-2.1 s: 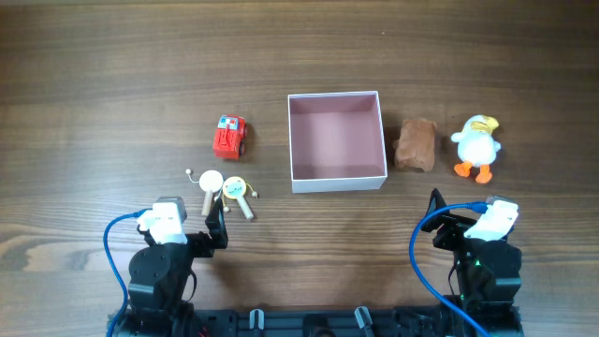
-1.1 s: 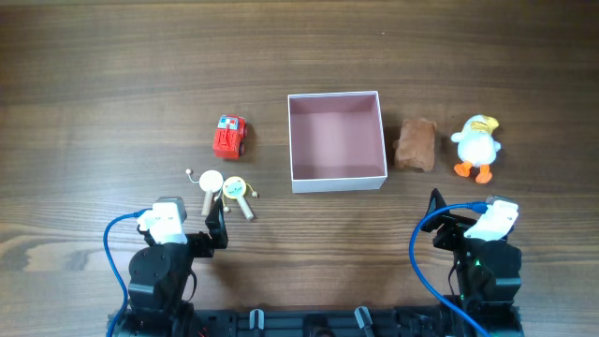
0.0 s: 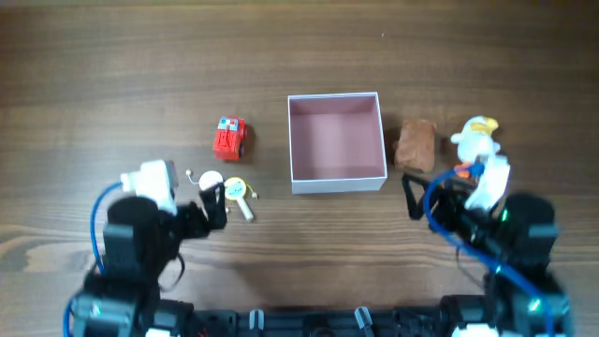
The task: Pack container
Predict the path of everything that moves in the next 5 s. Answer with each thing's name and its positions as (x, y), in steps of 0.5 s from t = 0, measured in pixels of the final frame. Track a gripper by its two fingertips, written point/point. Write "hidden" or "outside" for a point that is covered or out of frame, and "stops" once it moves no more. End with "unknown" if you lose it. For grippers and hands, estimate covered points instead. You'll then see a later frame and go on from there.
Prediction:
brown plush toy: (416, 144) (416, 144) (416, 145) (373, 120) (326, 116) (313, 130) stops
white plush duck: (476, 148) (476, 148) (476, 148) (476, 148) (476, 148) (476, 148) (476, 148) (474, 143) (431, 120) (365, 107) (355, 124)
robot's left gripper: (174, 189)/(221, 183) (172, 160)/(221, 150) stops
robot's right gripper: (406, 174)/(445, 177) (409, 115)/(455, 124) (402, 140)/(430, 147) (401, 112)/(409, 114) (309, 113)/(317, 113) (293, 111)/(328, 108) (476, 93)/(524, 117) (455, 148)/(489, 163) (438, 98)/(452, 102) (346, 132)/(358, 132) (336, 124)/(371, 121)

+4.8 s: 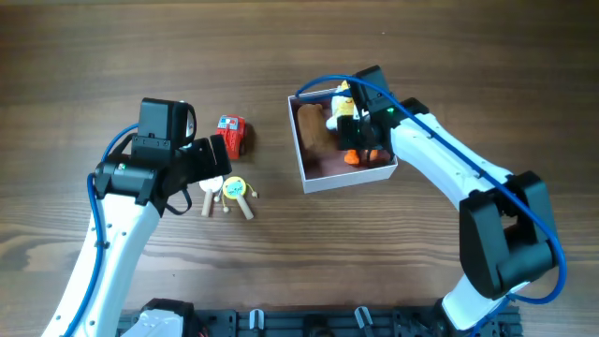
red toy truck: (229, 137) (229, 137) (229, 137) (229, 137) (232, 131) (240, 117) (311, 116) (326, 143) (334, 158) stops
robot's left gripper: (174, 163)/(222, 153) (174, 163)/(222, 153) (189, 164)/(235, 154) (199, 135)/(244, 133) (210, 146)/(245, 152) (215, 148)/(238, 152) (304, 118)/(326, 138) (324, 141)/(339, 165) (298, 129)/(329, 169) (217, 197)/(246, 191) (237, 217)/(253, 209)
robot's right gripper: (340, 136)/(363, 135) (362, 103)/(412, 101) (467, 112)/(506, 141) (485, 121)/(520, 156) stops

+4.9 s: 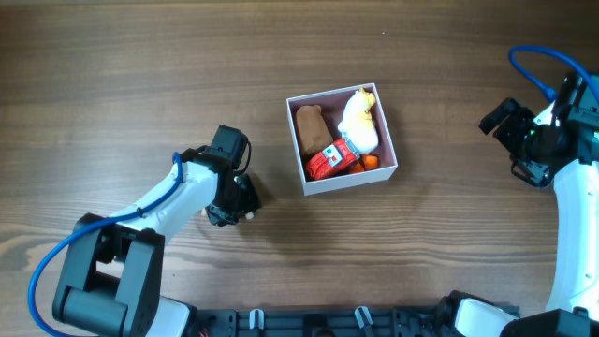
yellow rattle drum: (238, 195) (248, 147) (319, 93) hidden (328, 124) (328, 124) (328, 124) (328, 124) (328, 124) hidden (327, 124)
white rattle drum: hidden (208, 189) (208, 189) hidden (208, 189) hidden hidden hidden (331, 89) (337, 110) (339, 121)
robot's left gripper: (236, 218)/(255, 209) (239, 211)/(241, 210) (326, 101)/(328, 102) (317, 110)/(351, 129) (253, 138)/(300, 159) (198, 211)/(233, 201) (209, 209)/(222, 206) (235, 155)/(238, 155) (327, 108)/(329, 109) (308, 116)/(345, 138) (158, 150)/(212, 135)

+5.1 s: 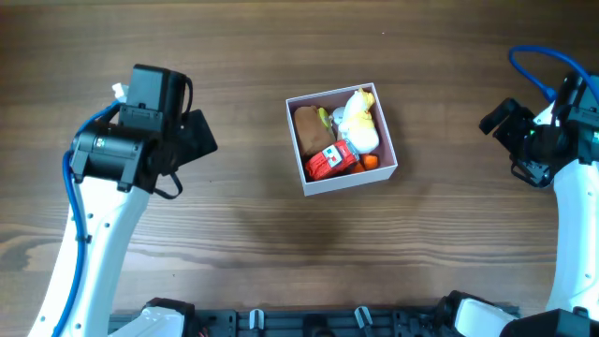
robot's left gripper: (145, 155)/(198, 134) (143, 156)/(195, 134) (143, 156)/(195, 134) (143, 156)/(194, 134) (143, 156)/(194, 134) (143, 156)/(194, 134) (116, 136)/(174, 121) (147, 195)/(196, 188) (163, 197)/(209, 194) stops
robot's right gripper: (484, 121)/(519, 156) (480, 118)/(517, 152) (483, 120)/(538, 138) (422, 194)/(474, 186) (413, 205)/(460, 198) stops

